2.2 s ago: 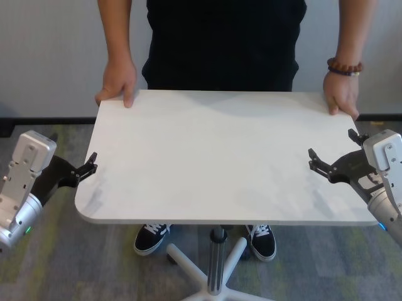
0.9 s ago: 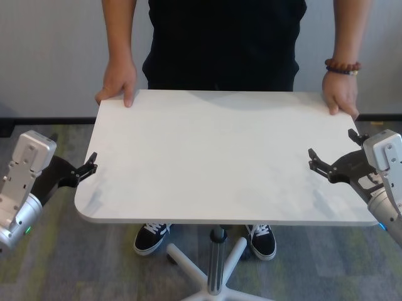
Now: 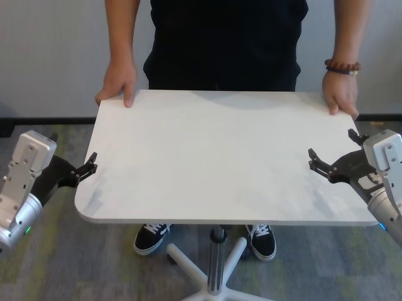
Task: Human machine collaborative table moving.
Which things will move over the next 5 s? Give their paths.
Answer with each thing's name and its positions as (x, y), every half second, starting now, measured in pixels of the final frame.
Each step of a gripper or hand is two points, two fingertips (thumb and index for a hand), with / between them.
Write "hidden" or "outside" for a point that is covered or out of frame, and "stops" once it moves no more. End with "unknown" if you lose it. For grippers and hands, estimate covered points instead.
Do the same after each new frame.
left gripper: (55, 134)/(95, 153) (55, 134)/(95, 153) (55, 134)/(95, 153) (53, 135)/(93, 154) (44, 148)/(84, 171) (38, 196)/(70, 224) (41, 222)/(69, 250) (46, 223)/(74, 250) (44, 221)/(73, 248) stops
right gripper: (350, 130)/(310, 149) (351, 130)/(310, 149) (352, 134)/(312, 154) (356, 153)/(316, 174) (353, 165)/(313, 188) (345, 180)/(305, 206) (337, 196)/(300, 222) (345, 206)/(308, 233) (345, 201)/(310, 228) (347, 199)/(312, 227) (346, 197)/(311, 224)

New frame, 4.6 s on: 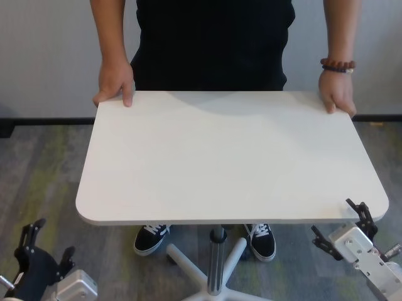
right gripper: (347, 199)/(312, 226) (346, 196)/(311, 223) (346, 194)/(311, 221) (352, 196)/(319, 223) (353, 193)/(321, 221) (354, 190)/(323, 218) (355, 187)/(325, 216) (354, 185)/(324, 215) stops
hand on the left: (128, 105)/(97, 106) (126, 106)/(95, 107) (125, 108)/(94, 108) (124, 107)/(94, 108) (125, 107)/(94, 107) (125, 106)/(94, 106) (124, 105)/(94, 106) (122, 103)/(94, 107) (118, 102)/(94, 107) stops
hand on the right: (330, 112)/(352, 116) (329, 111)/(351, 114) (327, 110)/(349, 112) (327, 109)/(349, 112) (327, 108)/(349, 111) (327, 108)/(349, 110) (327, 107)/(348, 108) (326, 104)/(344, 103) (324, 101)/(339, 99) (321, 99)/(335, 96) (320, 98)/(334, 95)

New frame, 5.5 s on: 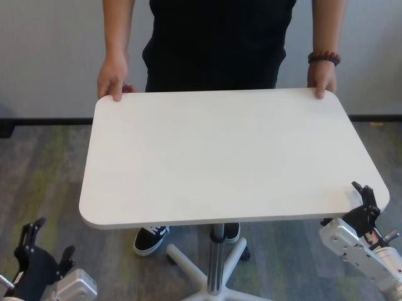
left gripper: (43, 218)/(73, 246) (43, 218)/(73, 246) (44, 218)/(73, 246) (47, 219)/(76, 248) (47, 219)/(75, 248) (46, 219)/(75, 248) (54, 191)/(82, 220) (55, 179)/(72, 208) (53, 172)/(56, 203) (51, 184)/(48, 216) (63, 203)/(60, 234)
hand on the left: (117, 100)/(100, 100) (118, 98)/(102, 99) (120, 97)/(104, 98) (120, 96)/(106, 97) (121, 96)/(108, 96) (121, 96)/(109, 96) (122, 95)/(108, 95) (122, 94)/(108, 95) (122, 94)/(109, 95) (124, 93)/(109, 95) (123, 94)/(104, 97)
hand on the right: (320, 97)/(334, 95) (321, 98)/(336, 96) (323, 98)/(337, 97) (323, 98)/(337, 97) (323, 98)/(337, 96) (319, 95)/(335, 95) (276, 88)/(290, 92) (267, 87)/(279, 93) (273, 89)/(284, 95) (275, 90)/(288, 96) (316, 97)/(329, 113)

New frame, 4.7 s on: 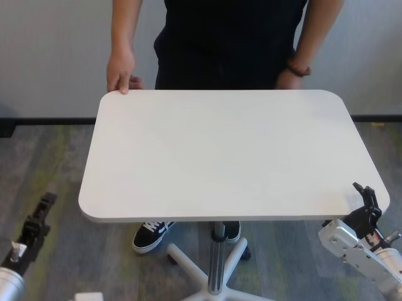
left gripper: (51, 194)/(47, 226) (72, 209)/(68, 240) (105, 208)/(98, 236) (113, 207)/(106, 235) (120, 201)/(113, 229) (115, 190)/(109, 219) (116, 188)/(111, 217) stops
hand on the left: (124, 93)/(110, 95) (122, 95)/(100, 98) (120, 93)/(99, 97) (120, 94)/(99, 98) (121, 95)/(99, 99) (121, 94)/(99, 98) (120, 94)/(99, 102) (110, 102)/(93, 117) (107, 111)/(93, 117) stops
hand on the right: (276, 90)/(289, 96) (343, 101)/(355, 124) (329, 114)/(352, 124) (330, 114)/(353, 125) (330, 114)/(354, 126) (330, 114)/(354, 124) (330, 114)/(349, 115) (329, 114)/(347, 111) (327, 112)/(347, 109) (327, 110)/(347, 111) (329, 112)/(349, 114)

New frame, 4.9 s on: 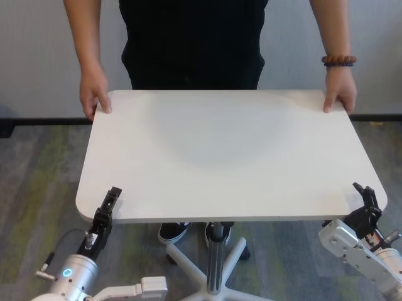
white table with wheeled base: (226, 164) (226, 164) (226, 164) (226, 164) (226, 164) (226, 164) (226, 164) (227, 164) (229, 161) (230, 155) (229, 150)
left gripper: (116, 189)/(111, 216) (116, 193)/(112, 211) (116, 197)/(113, 205) (116, 197)/(113, 205) (116, 197)/(113, 205) (116, 197)/(113, 205) (116, 197)/(113, 205) (116, 197)/(113, 205) (117, 193)/(114, 201) (118, 185)/(115, 194) (121, 178)/(118, 187)
right gripper: (354, 183)/(325, 215) (351, 186)/(330, 207) (346, 189)/(337, 199) (346, 189)/(337, 199) (345, 189)/(337, 199) (345, 189)/(337, 199) (345, 189)/(337, 199) (347, 190)/(339, 200) (351, 185)/(342, 195) (352, 179)/(344, 189) (349, 174)/(341, 184)
hand on the left: (107, 112)/(92, 120) (107, 112)/(92, 120) (107, 115)/(92, 120) (108, 115)/(92, 119) (108, 115)/(92, 119) (107, 115)/(92, 119) (108, 115)/(92, 119) (111, 115)/(92, 117) (111, 110)/(92, 112) (112, 102)/(92, 105) (112, 96)/(94, 98)
hand on the right: (327, 111)/(349, 114) (339, 115)/(351, 118) (341, 121)/(353, 122) (343, 123)/(354, 125) (346, 124)/(356, 127) (349, 126)/(357, 127) (351, 128)/(357, 127) (350, 127)/(357, 127) (352, 121)/(360, 121) (352, 115)/(361, 114) (350, 110)/(360, 111)

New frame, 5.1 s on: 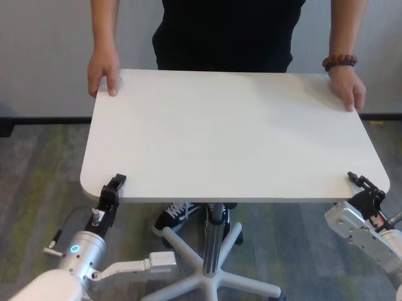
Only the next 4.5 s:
white table with wheeled base: (229, 149) (228, 145) (227, 142) (231, 139) (231, 136) (228, 138) stops
left gripper: (121, 176)/(119, 185) (130, 172)/(127, 180) (139, 166)/(136, 175) (146, 161)/(143, 169) (150, 158)/(147, 167) (149, 160)/(146, 168) (148, 160)/(145, 169) stops
right gripper: (349, 173)/(340, 183) (344, 168)/(336, 178) (341, 163)/(333, 173) (339, 157)/(330, 167) (332, 154)/(325, 164) (329, 155)/(321, 164) (327, 155)/(319, 165) (327, 156)/(319, 165) (327, 156)/(319, 165) (329, 155)/(317, 169)
hand on the left: (112, 95)/(94, 97) (114, 91)/(96, 93) (116, 88)/(99, 91) (119, 86)/(102, 88) (121, 83)/(104, 85) (120, 85)/(102, 87) stops
hand on the right: (350, 110)/(359, 110) (349, 105)/(357, 106) (347, 102)/(353, 103) (346, 97)/(353, 100) (343, 95)/(351, 97) (339, 96)/(347, 98) stops

